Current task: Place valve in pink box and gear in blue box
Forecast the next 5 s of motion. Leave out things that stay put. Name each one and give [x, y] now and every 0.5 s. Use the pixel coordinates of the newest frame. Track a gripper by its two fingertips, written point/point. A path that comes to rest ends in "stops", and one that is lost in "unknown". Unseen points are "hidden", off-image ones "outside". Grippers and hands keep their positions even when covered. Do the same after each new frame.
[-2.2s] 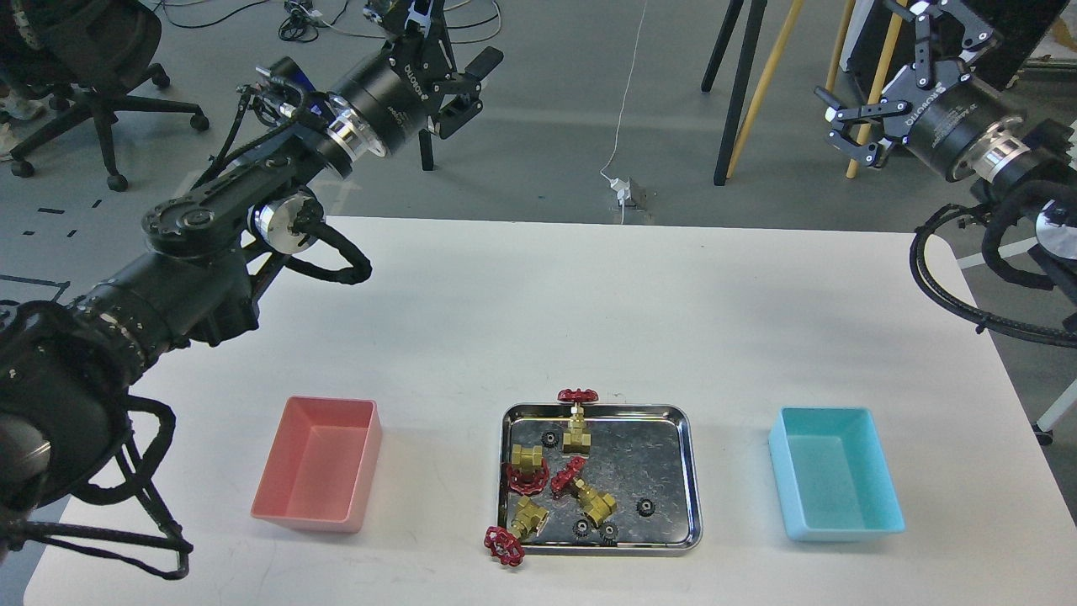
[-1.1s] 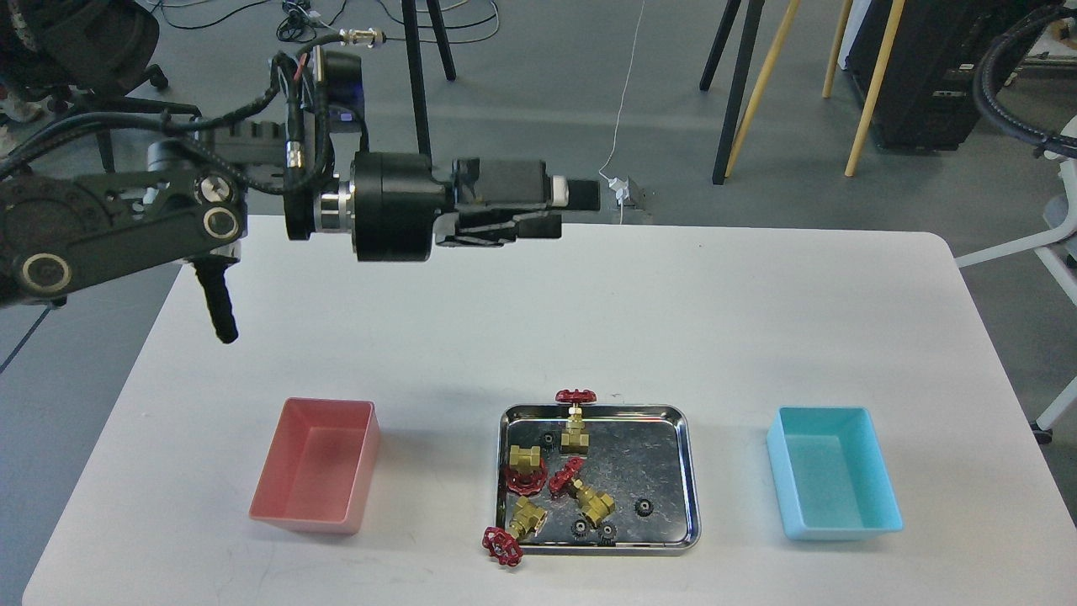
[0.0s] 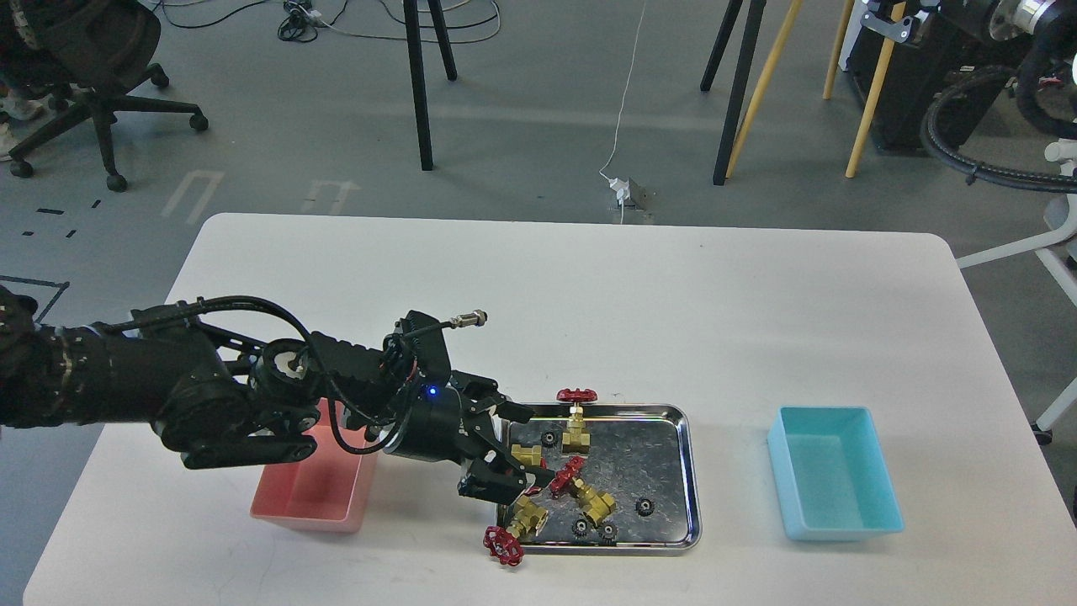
brass valve with red handwheel: [527, 470] [527, 470] [527, 470] [528, 470] [529, 463] [512, 428] [435, 397] [330, 432] [319, 442] [323, 452] [326, 462]
robot's left gripper: [542, 477]/[521, 420] [532, 486]/[514, 436] [532, 488]/[519, 451] [533, 475]/[523, 447] [531, 466]/[526, 452] [523, 406]/[517, 394] [392, 380]/[386, 369] [322, 426]/[315, 415] [315, 438]/[307, 423] [334, 428]/[307, 387] [414, 75]/[400, 117]
robot's right gripper: outside outside outside outside outside outside outside outside outside outside/[856, 9] [679, 160]/[731, 195]

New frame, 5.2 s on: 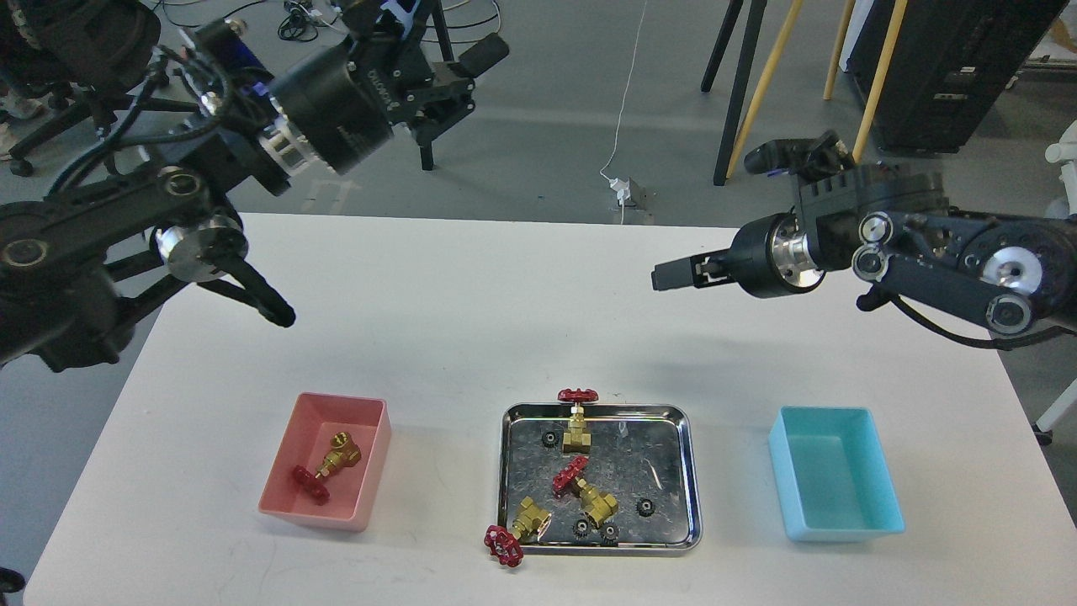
blue box: [835, 473] [835, 473] [835, 473] [835, 473] [835, 473] [835, 473] [835, 473] [839, 474] [853, 477] [867, 479] [882, 478]
robot's left gripper: outside/[527, 67] [619, 51]/[627, 124] [651, 88]/[649, 158] stops
robot's right gripper: [649, 298]/[709, 284] [653, 425]/[681, 401] [657, 488]/[683, 459] [626, 512]/[651, 478] [641, 512]/[664, 477] [629, 514]/[651, 479] [625, 517]/[644, 487] [630, 509]/[637, 497] [648, 474]/[651, 469] [800, 433]/[804, 431] [813, 418]/[818, 416]

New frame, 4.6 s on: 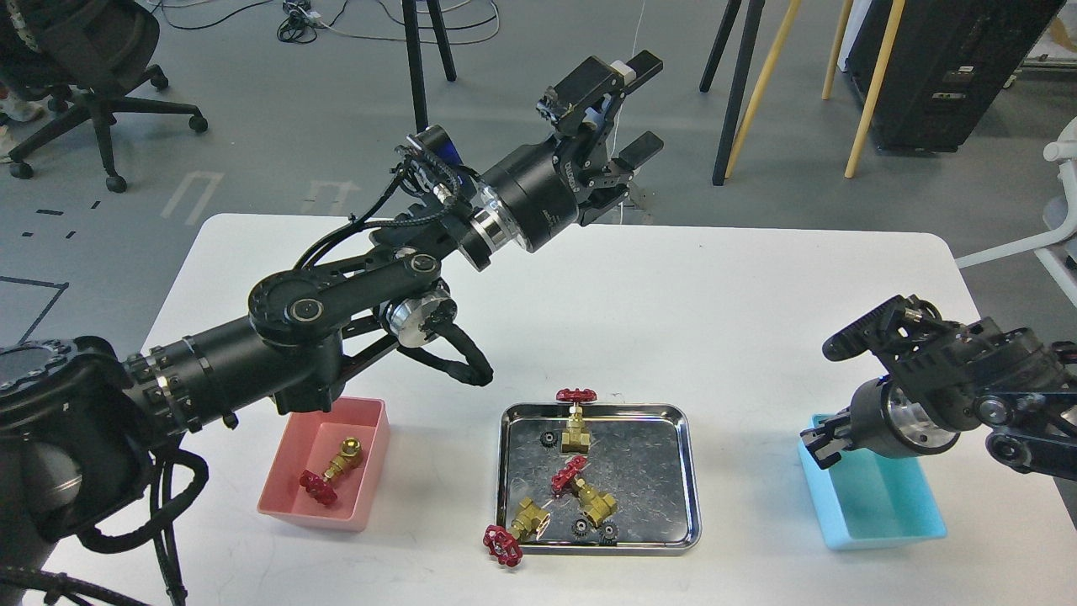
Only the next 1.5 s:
robot's left gripper: [647, 87]/[647, 158] [647, 86]/[647, 157] [639, 83]/[640, 154] [454, 9]/[482, 93]
robot's right gripper: [817, 437]/[821, 435] [829, 425]/[834, 422] [823, 423]/[887, 389] [778, 257]/[835, 286]

